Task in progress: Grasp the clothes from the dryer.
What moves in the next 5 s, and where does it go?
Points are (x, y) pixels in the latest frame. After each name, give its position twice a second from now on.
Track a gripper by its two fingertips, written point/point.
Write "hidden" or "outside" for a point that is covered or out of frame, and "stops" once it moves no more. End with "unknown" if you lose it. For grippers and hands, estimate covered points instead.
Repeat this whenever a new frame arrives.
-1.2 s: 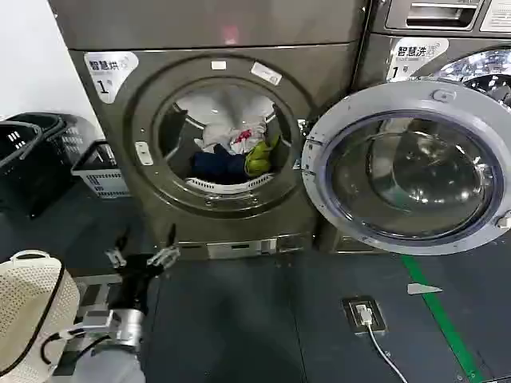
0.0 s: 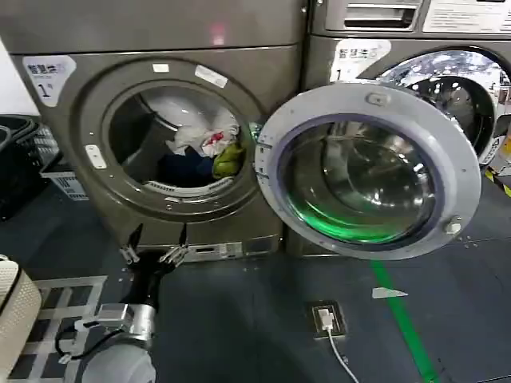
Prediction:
dark navy garment: (185, 169) (184, 175) (180, 183) (178, 197) (174, 210) (171, 223) (166, 239) stops
robot gripper: (141, 224)/(185, 223) (140, 220)/(185, 219) (140, 218)/(184, 218) (140, 220)/(184, 222) (140, 221)/(184, 223) (140, 222)/(184, 223) (140, 222)/(184, 223) (149, 203)/(190, 205) (156, 204)/(194, 207) (162, 204)/(198, 209) (163, 203)/(198, 209)

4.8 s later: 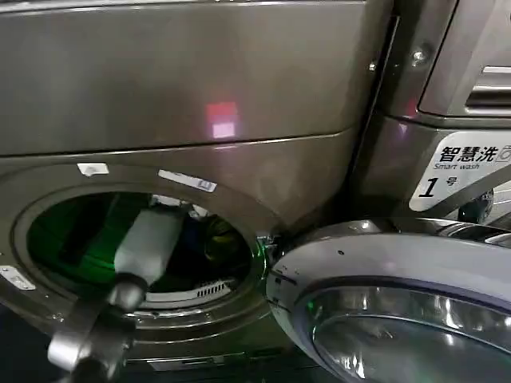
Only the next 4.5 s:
dark navy garment: (169, 242) (169, 242) (169, 242) (169, 242) (172, 243) (180, 245) (191, 246) (201, 247) (207, 248) (207, 254)
robot gripper: (166, 204)/(200, 210) (159, 202)/(194, 208) (159, 221)/(194, 227) (161, 232)/(192, 238) (173, 243)/(189, 247) (184, 245)/(190, 246) (189, 237)/(195, 239) (193, 231)/(198, 233) (191, 226)/(196, 228) (184, 226)/(190, 228)

